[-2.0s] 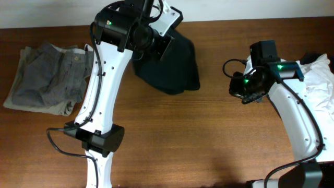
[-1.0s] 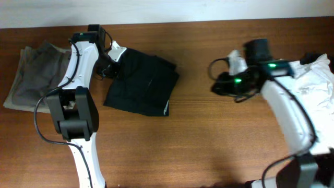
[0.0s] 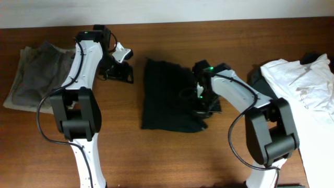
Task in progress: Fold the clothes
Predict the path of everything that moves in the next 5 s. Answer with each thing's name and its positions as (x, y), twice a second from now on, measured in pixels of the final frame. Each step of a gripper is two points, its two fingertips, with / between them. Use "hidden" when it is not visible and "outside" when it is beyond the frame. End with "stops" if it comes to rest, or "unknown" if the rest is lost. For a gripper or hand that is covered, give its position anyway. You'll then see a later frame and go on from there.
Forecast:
dark green shorts: (174, 98) (184, 99) (179, 102) (176, 103) (172, 95) (171, 93) (173, 91) (176, 87) (75, 35) (52, 25) (53, 44)
robot's left gripper: (122, 79)/(133, 81) (171, 73)/(171, 73) (141, 53)/(151, 55) (156, 106)/(159, 106) (135, 64)/(149, 67) (129, 93)/(147, 91) (150, 107)/(163, 99) (160, 99)/(161, 99) (76, 18)/(77, 18) (59, 21)/(60, 21) (69, 40)/(69, 39)
robot's right gripper: (201, 119)/(201, 119) (211, 97)/(211, 97) (189, 125)/(189, 125) (200, 98)/(200, 98) (199, 106)/(199, 106) (197, 96)/(198, 96) (196, 102)/(196, 102) (204, 102)/(204, 102) (208, 92)/(208, 92) (209, 94)/(209, 94) (209, 96)/(209, 96)

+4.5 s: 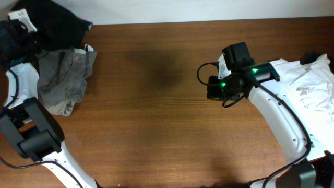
dark green shorts: (52, 25) (53, 44) (55, 62) (38, 70) (23, 81) (29, 93) (84, 58) (118, 54) (138, 55) (128, 53) (131, 65)
folded grey shorts: (53, 76) (50, 81) (47, 87) (43, 85) (40, 84) stops
folded khaki garment: (45, 83) (41, 88) (38, 92) (35, 90) stops
robot's left gripper: (59, 21)/(60, 21) (69, 40)/(69, 39) (49, 81)/(50, 80) (17, 76)/(18, 75) outside/(2, 79) outside (64, 38)/(64, 38) (133, 36)/(133, 36) (135, 27)/(135, 27) (125, 26)/(125, 26) (120, 35)/(120, 35)
robot's right gripper: (209, 94)/(209, 94) (209, 96)/(209, 96) (209, 96)/(209, 96) (209, 96)/(210, 96) (209, 97)/(210, 97) (209, 96)/(210, 96) (214, 92)/(215, 92) (181, 79)/(187, 80) (155, 73)/(163, 69) (151, 68)/(151, 59) (158, 60)/(158, 60)

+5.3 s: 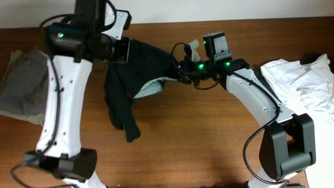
dark green shorts: (137, 79) (128, 71) (129, 66) (145, 65) (164, 68) (195, 87) (225, 101) (156, 71) (154, 70) (154, 70) (150, 71)
robot's left gripper: (127, 53)/(128, 53) (115, 47)/(116, 48) (163, 64)/(163, 64) (169, 69)/(170, 69) (175, 29)/(175, 29) (200, 68)/(200, 68) (229, 84)/(229, 84) (164, 56)/(164, 56) (127, 62)/(145, 62) (124, 59)/(141, 64) (152, 68)/(162, 85)
robot's right gripper: (169, 75)/(169, 75) (196, 69)/(217, 69) (217, 75)/(239, 79) (182, 87)/(199, 82) (203, 85)/(220, 87) (234, 81)/(251, 89) (250, 79)/(269, 90) (242, 79)/(261, 88) (194, 75)/(212, 74) (184, 80)/(201, 83) (223, 76)/(240, 85)

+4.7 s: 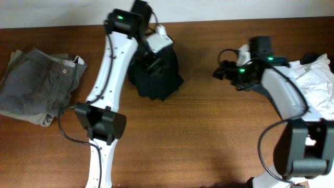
dark green shorts: (154, 70) (147, 71) (133, 69) (114, 64) (119, 65) (155, 73) (192, 81) (184, 83) (170, 87) (170, 87) (168, 88)
robot's left gripper: (147, 61)/(160, 74) (147, 66)/(157, 83) (128, 64)/(128, 64) (89, 54)/(90, 54) (94, 55)/(95, 55) (96, 57)/(112, 56) (93, 61)/(112, 61) (93, 61)/(111, 60) (93, 67)/(109, 68) (99, 87)/(116, 86) (134, 85)/(134, 85)
robot's right gripper: (213, 75)/(230, 83) (223, 77)/(240, 86) (209, 76)/(225, 81) (146, 80)/(160, 79) (132, 87)/(137, 88) (204, 83)/(205, 83) (231, 83)/(245, 86) (156, 70)/(157, 70) (180, 76)/(183, 77) (214, 87)/(229, 90) (218, 76)/(234, 79)

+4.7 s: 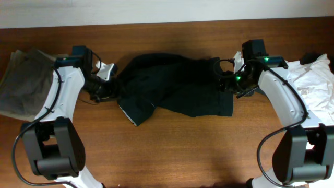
dark green shorts: (170, 87) (166, 89) (162, 92) (159, 95) (152, 101) (152, 98) (165, 72) (151, 81) (153, 100) (153, 100) (163, 97)
robot's left gripper: (116, 98)/(130, 95) (129, 58)/(129, 58) (113, 77)/(113, 77) (104, 93)/(106, 93) (100, 129)/(100, 129) (93, 129)/(97, 128) (93, 77)/(93, 77) (44, 46)/(44, 46) (78, 38)/(93, 38) (73, 71)/(90, 69) (81, 82)/(98, 80)
robot's right gripper: (217, 88)/(233, 91) (218, 70)/(235, 72) (204, 75)/(219, 77) (175, 80)/(188, 84) (172, 84)/(185, 86) (174, 84)/(180, 84) (233, 41)/(233, 41) (281, 50)/(281, 50) (226, 40)/(241, 45) (221, 92)/(226, 93) (243, 80)/(244, 80)

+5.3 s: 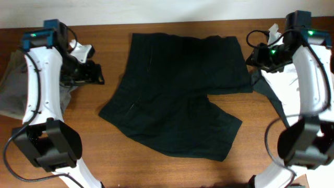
dark green shorts: (177, 94) (181, 91) (185, 89) (186, 88) (190, 88) (191, 89) (192, 90) (191, 89) (182, 84) (184, 95) (170, 91)
robot's left gripper: (87, 84)/(105, 82) (122, 102)/(135, 105) (121, 103)/(134, 105) (114, 105)/(129, 107) (115, 105)/(126, 107) (114, 112)/(128, 113) (130, 140)/(137, 138) (128, 128)/(132, 124) (108, 111)/(108, 111) (97, 105)/(97, 105) (86, 96)/(102, 92)
robot's right gripper: (246, 63)/(255, 66) (233, 121)/(246, 128) (254, 82)/(256, 84) (231, 131)/(246, 139) (240, 119)/(254, 125) (239, 144)/(245, 148) (241, 143)/(242, 145) (240, 142)/(243, 144) (247, 133)/(247, 133) (244, 73)/(245, 73) (219, 58)/(227, 63)

